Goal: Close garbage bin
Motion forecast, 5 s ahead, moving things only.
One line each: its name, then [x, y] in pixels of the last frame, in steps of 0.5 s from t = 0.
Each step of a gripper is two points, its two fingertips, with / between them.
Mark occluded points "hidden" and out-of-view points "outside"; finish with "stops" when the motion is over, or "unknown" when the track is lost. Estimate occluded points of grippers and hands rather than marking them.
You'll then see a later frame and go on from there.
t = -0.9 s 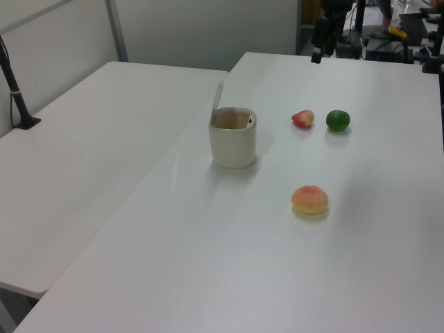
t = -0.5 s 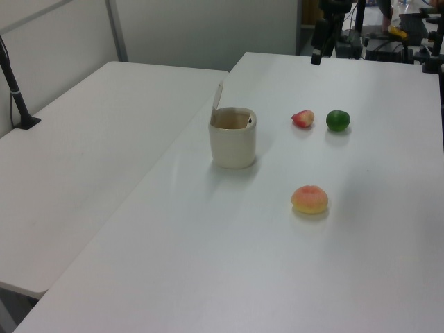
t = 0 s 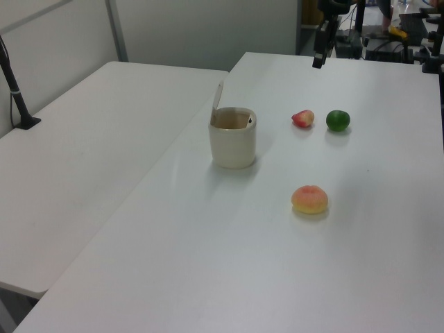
beige garbage bin lid: [217, 102] [217, 102] [217, 102] [217, 102] [217, 102] [217, 102] [217, 102] [219, 104] [226, 111] [231, 116] [232, 118]
gripper: [319, 64]/[316, 68] [306, 68]/[306, 68] [280, 69]/[280, 69] [254, 61]/[253, 61] [225, 62]/[225, 62] [211, 68]/[211, 68] [208, 80]/[208, 80] [214, 90]/[214, 90] [231, 102]/[231, 102] [242, 110]/[242, 110] [245, 114]/[245, 115]

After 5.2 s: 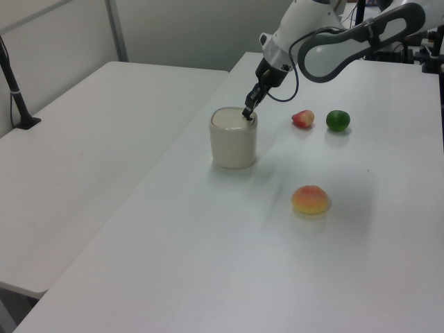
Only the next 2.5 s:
gripper: [245, 115]/[245, 115] [245, 115]/[245, 115] [267, 98]/[266, 99] [312, 66]/[302, 76] [340, 46]/[329, 56] [338, 44]/[331, 55]

